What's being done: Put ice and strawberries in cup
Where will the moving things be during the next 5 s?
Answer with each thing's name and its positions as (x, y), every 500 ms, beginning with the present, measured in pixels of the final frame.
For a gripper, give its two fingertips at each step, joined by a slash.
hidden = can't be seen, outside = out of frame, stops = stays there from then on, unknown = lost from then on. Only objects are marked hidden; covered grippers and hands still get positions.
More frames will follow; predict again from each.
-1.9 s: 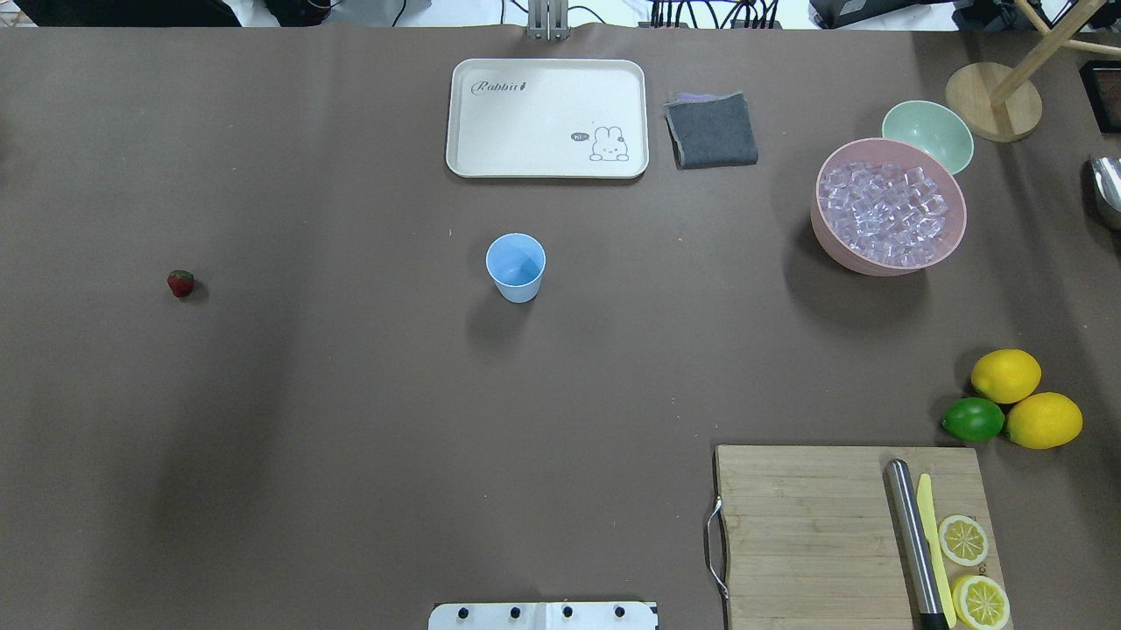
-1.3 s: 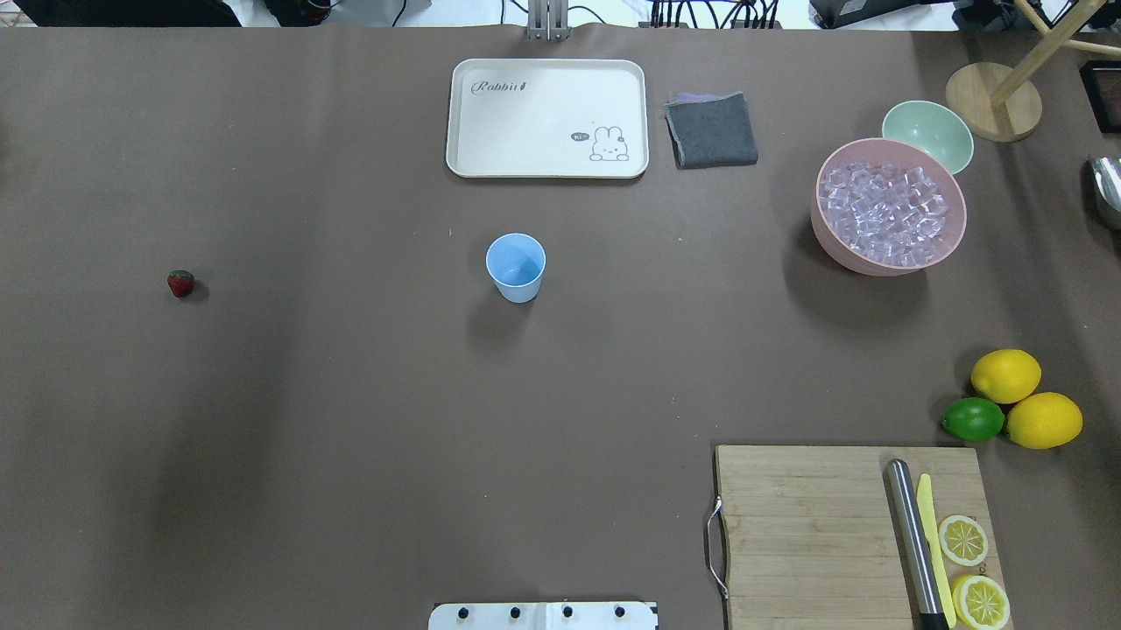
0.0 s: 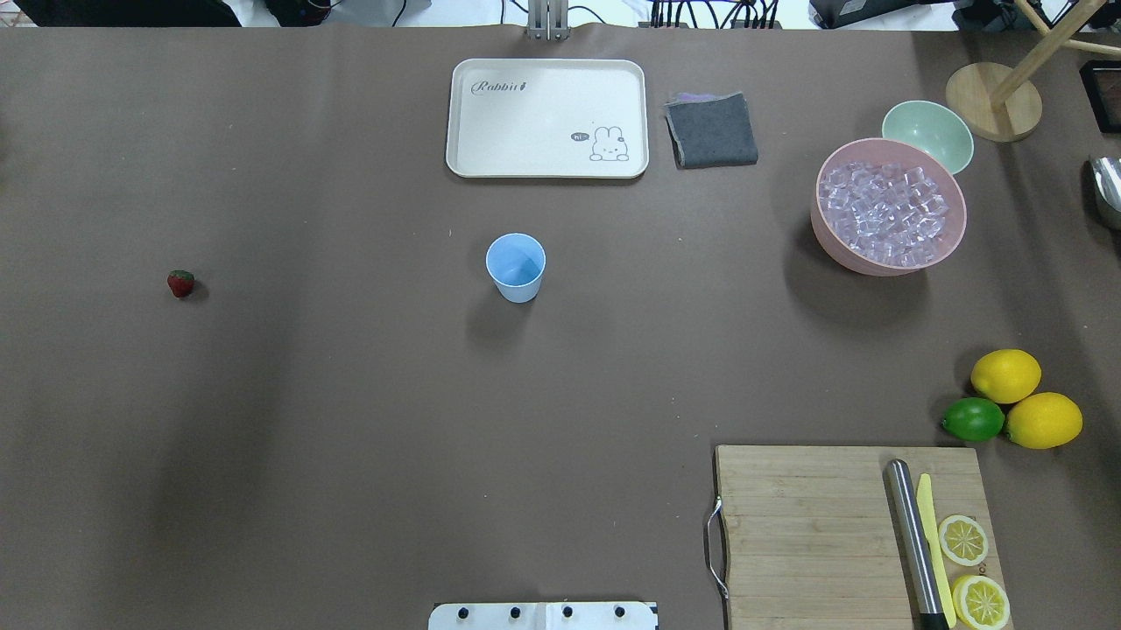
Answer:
robot's right gripper: outside outside outside outside outside outside outside (1094, 158)/outside (945, 191)/(1007, 175) (887, 191)/(941, 169) (872, 211)/(924, 190)

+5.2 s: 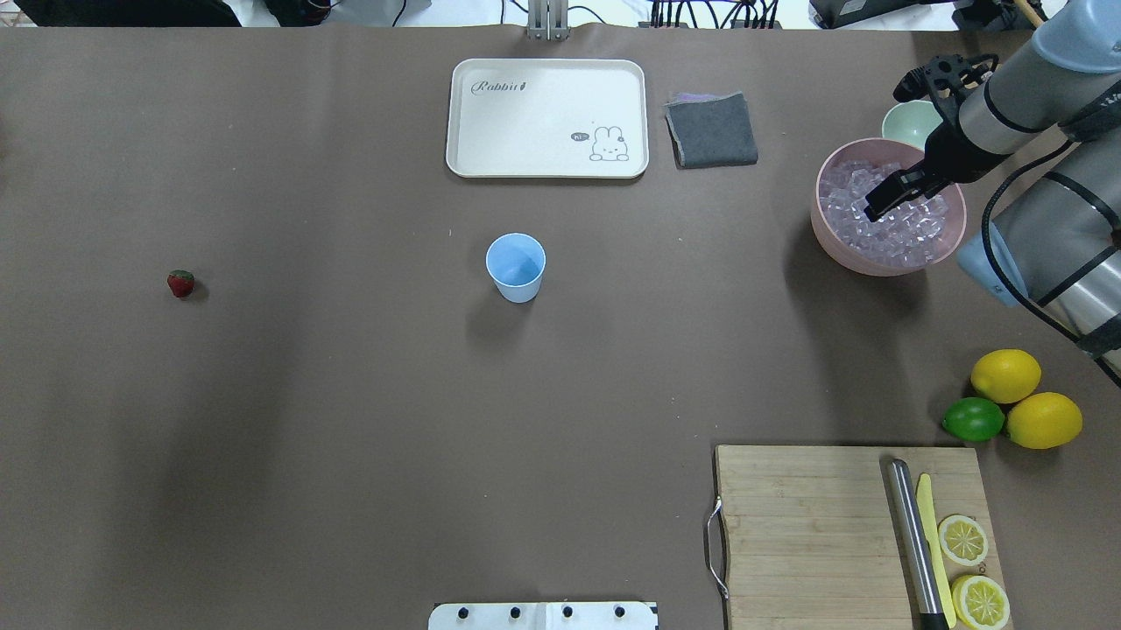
clear ice cube: (865, 224) (865, 224) (865, 224) (865, 224) (871, 202) (861, 163) (731, 165) (567, 222) (508, 232) (499, 239) (503, 254)
robot's right gripper: (869, 216)/(920, 194) (854, 215)/(905, 194) (852, 222)/(901, 201) (855, 223)/(889, 210) (860, 203)/(888, 193) (863, 162)/(895, 153) (711, 159)/(747, 160) (540, 226)/(577, 232) (484, 233)/(520, 239) (490, 229)/(526, 235) (491, 245)/(535, 252)

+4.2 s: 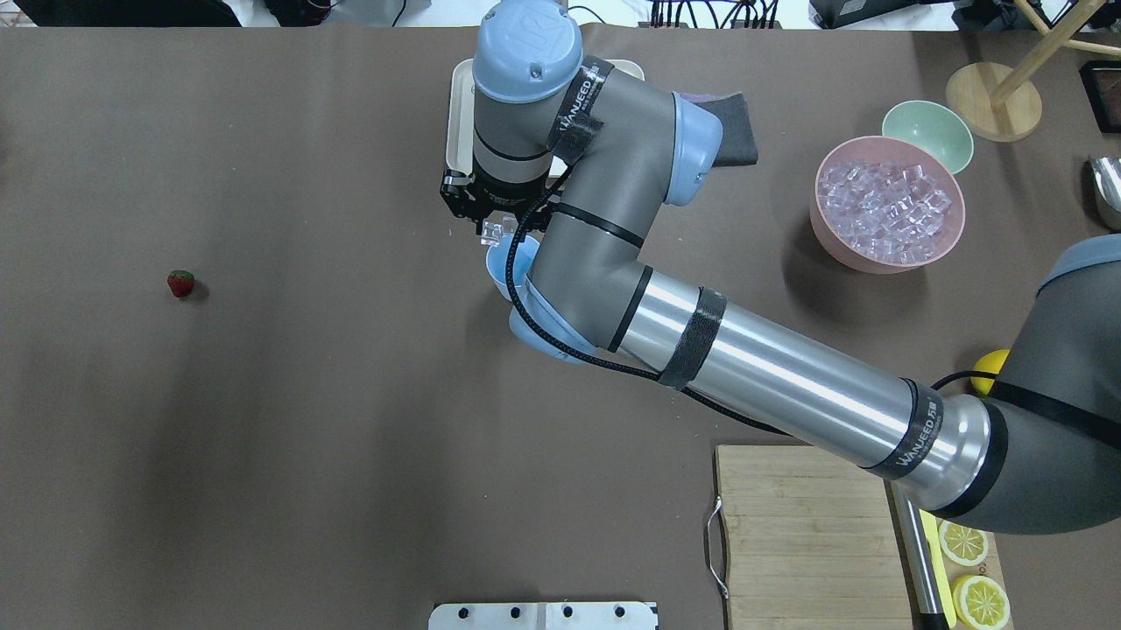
clear ice cube: (496, 229) (500, 244) (505, 259) (509, 274) stops
robot's right gripper: (484, 229)/(520, 235) (496, 233)/(532, 239) (479, 242)/(542, 254) (581, 187)/(651, 196) (794, 161)/(859, 149) (885, 186)/(941, 171) (867, 206)/(918, 189) (856, 219)/(900, 204) (853, 216)/(897, 200) (844, 209)/(883, 193) (849, 215)/(883, 201)

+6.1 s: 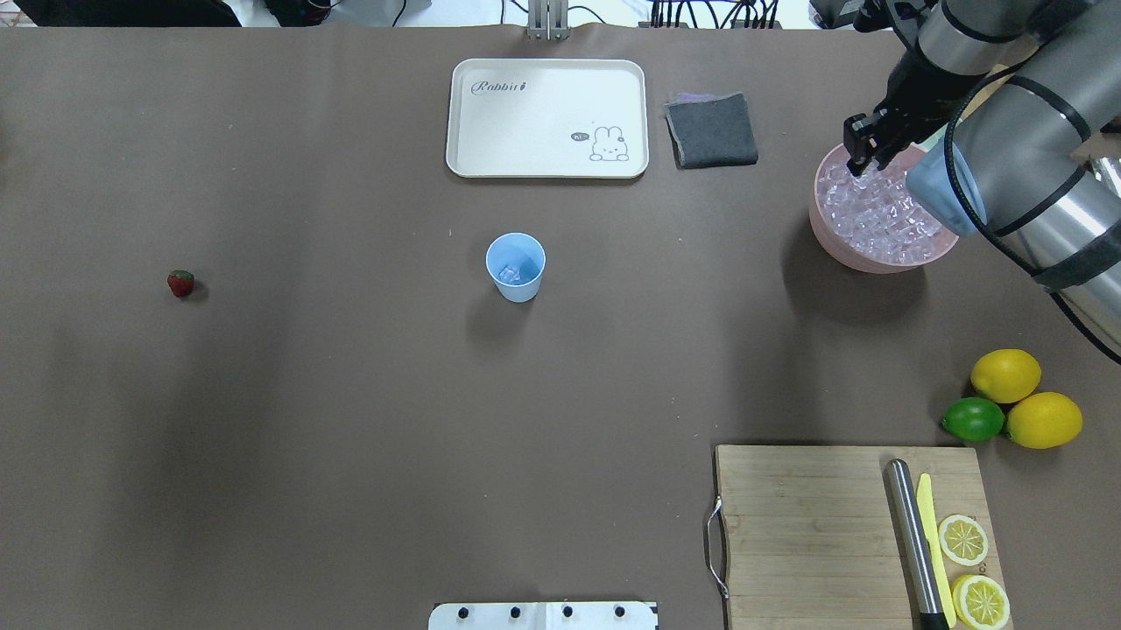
clear ice cube: (865, 171) (648, 222) (530, 241) (506, 246) (513, 256) (520, 266) stops
robot's left gripper: outside outside outside outside outside outside outside (79, 263)/(134, 277) (146, 272)/(201, 286) (162, 270)/(211, 283) (169, 270)/(212, 284)
robot's right gripper: (845, 174)/(865, 168) (629, 219)/(652, 221) (495, 247)/(518, 252) (499, 242)/(521, 248) (496, 248)/(548, 260) (558, 226)/(629, 241) (698, 219)/(771, 223) (775, 216)/(846, 212) (784, 217)/(854, 213) stops

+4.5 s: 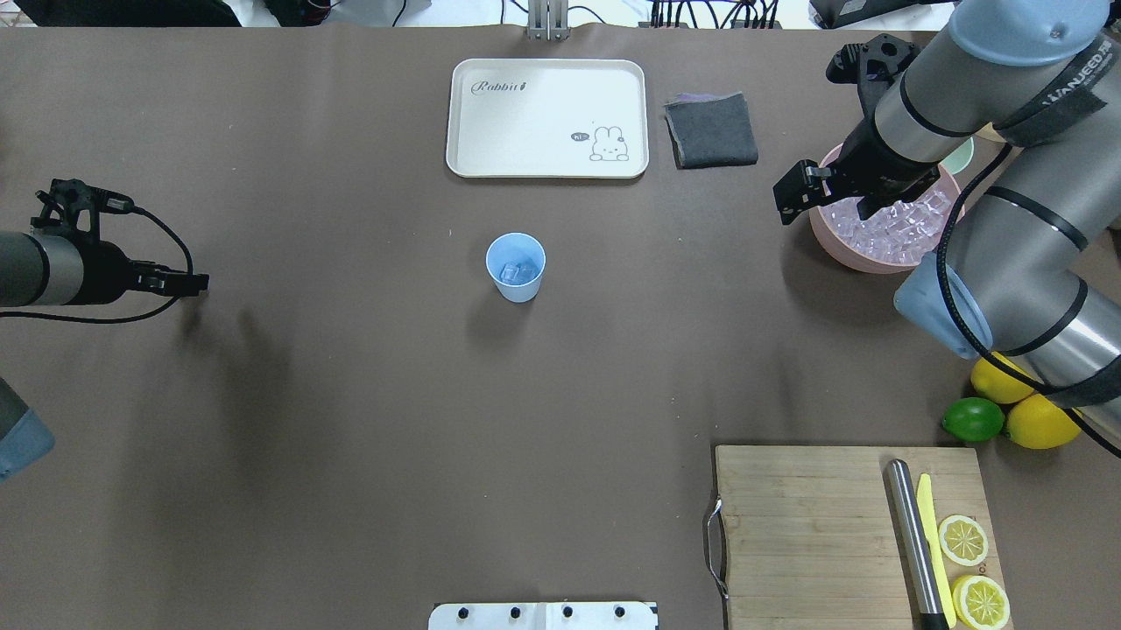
red strawberry: (180, 283) (180, 283) (180, 283) (216, 211) (396, 237) (499, 256) (516, 246) (511, 250) (517, 269) stops
robot's left gripper: (161, 271)/(210, 283) (168, 269)/(213, 283) (184, 272)/(203, 279) (211, 204)/(230, 207) (390, 218)/(413, 214) (513, 262)/(537, 258) (510, 231)/(533, 228) (504, 240)/(527, 237) (481, 224)/(540, 216) (317, 154)/(387, 171) (59, 105)/(135, 122)
robot's right gripper: (785, 218)/(855, 214) (784, 220)/(854, 216) (780, 219)/(851, 214) (777, 214)/(848, 209) (777, 214)/(847, 209) (778, 215)/(848, 210) (775, 218)/(845, 213) (771, 222)/(841, 217) (770, 218)/(840, 213) (881, 190)/(951, 180) (1116, 186)/outside

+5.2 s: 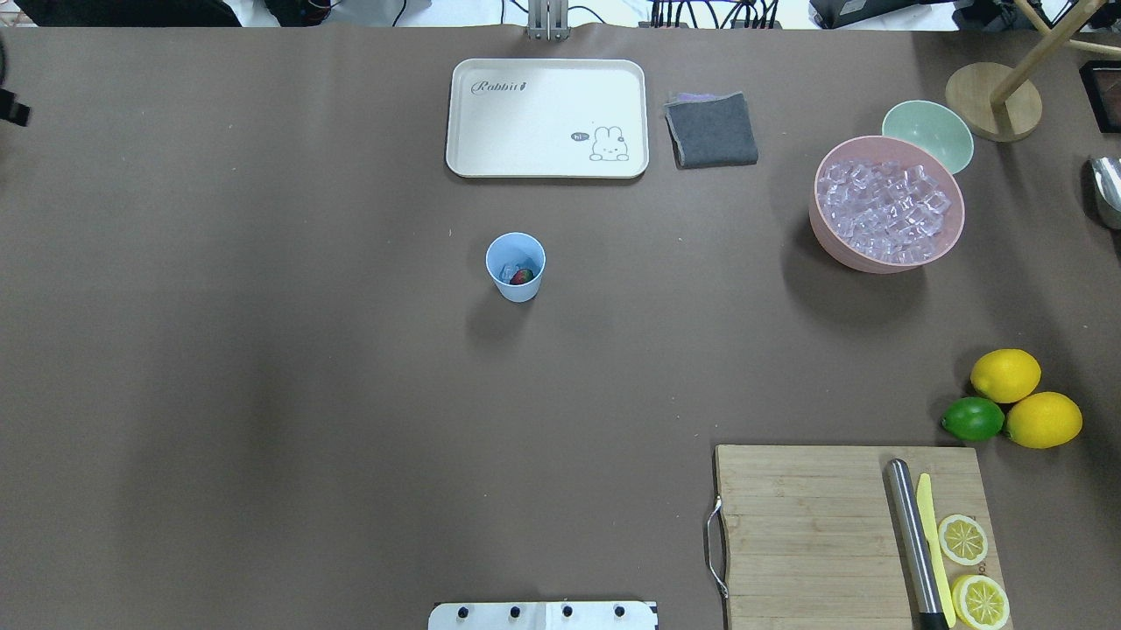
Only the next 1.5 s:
robot's left gripper: outside/(26, 122) outside outside outside

